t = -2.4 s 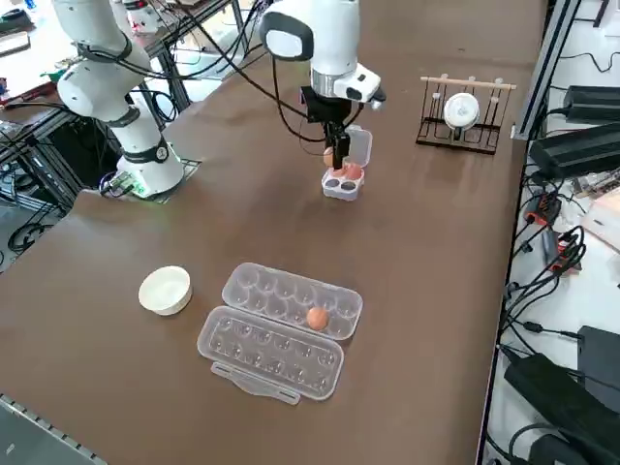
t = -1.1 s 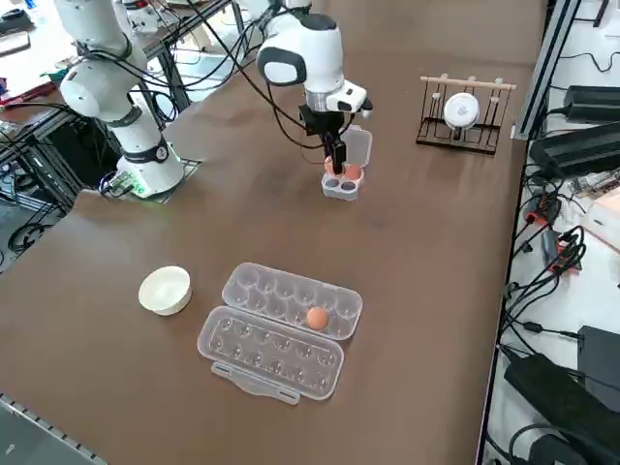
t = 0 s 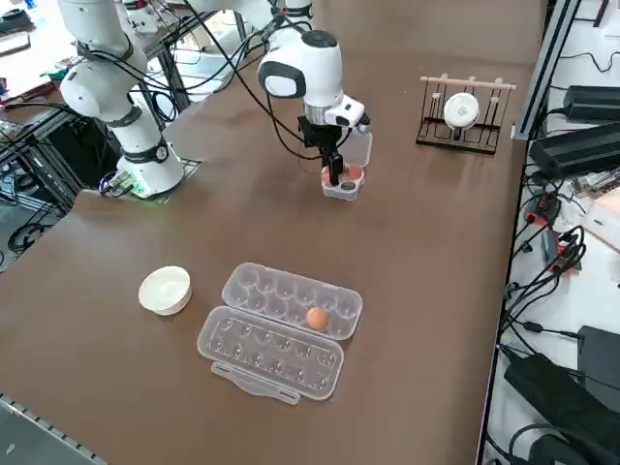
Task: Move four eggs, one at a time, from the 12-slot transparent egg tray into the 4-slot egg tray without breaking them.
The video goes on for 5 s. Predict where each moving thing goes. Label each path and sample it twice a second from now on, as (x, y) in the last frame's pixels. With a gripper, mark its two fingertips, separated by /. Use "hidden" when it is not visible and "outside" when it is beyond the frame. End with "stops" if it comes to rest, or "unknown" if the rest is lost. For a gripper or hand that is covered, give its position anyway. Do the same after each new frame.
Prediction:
gripper: (334, 183)/(327, 170) (336, 185)/(325, 165) (337, 193)/(324, 172) (334, 221)/(311, 201) (339, 258)/(305, 243) (330, 295)/(293, 281) (336, 308)/(298, 296) (335, 316)/(297, 305) (331, 321)/(294, 309) (333, 324)/(298, 313) (333, 326)/(301, 316)

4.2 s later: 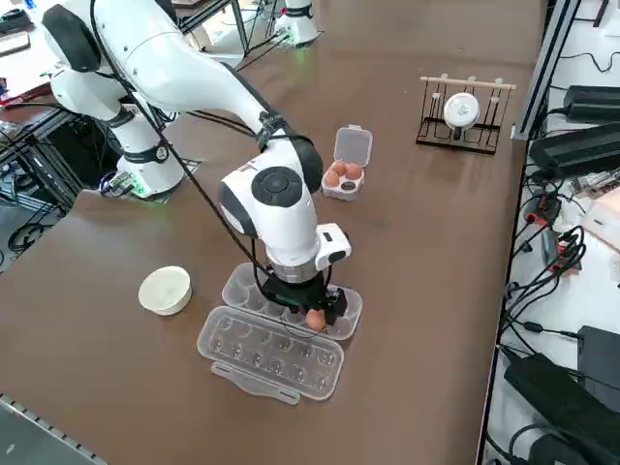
brown egg: (317, 318) (317, 318) (317, 318) (317, 319) (318, 276) (322, 237) (332, 208) (341, 179) (344, 174) stops
gripper: (332, 322)/(296, 310) (334, 326)/(299, 315) (329, 326)/(304, 318) (328, 326)/(305, 318) (329, 300)/(305, 291) (332, 244)/(310, 231) (337, 206)/(323, 191) (345, 191)/(336, 176) (346, 187)/(339, 172) (349, 177)/(345, 163) (349, 179)/(345, 165)

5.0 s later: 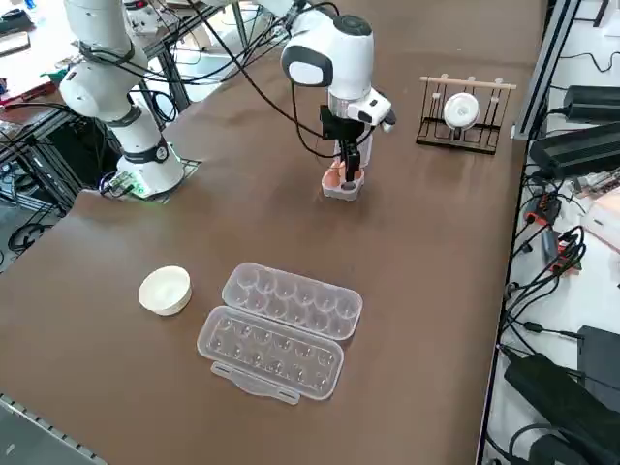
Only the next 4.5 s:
gripper: (349, 179)/(345, 165) (349, 180)/(344, 166) (349, 179)/(345, 165) (347, 181)/(343, 167) (347, 184)/(342, 165) (349, 184)/(343, 161) (358, 162)/(353, 139) (350, 116)/(354, 93) (335, 96)/(346, 72) (319, 77)/(335, 54)

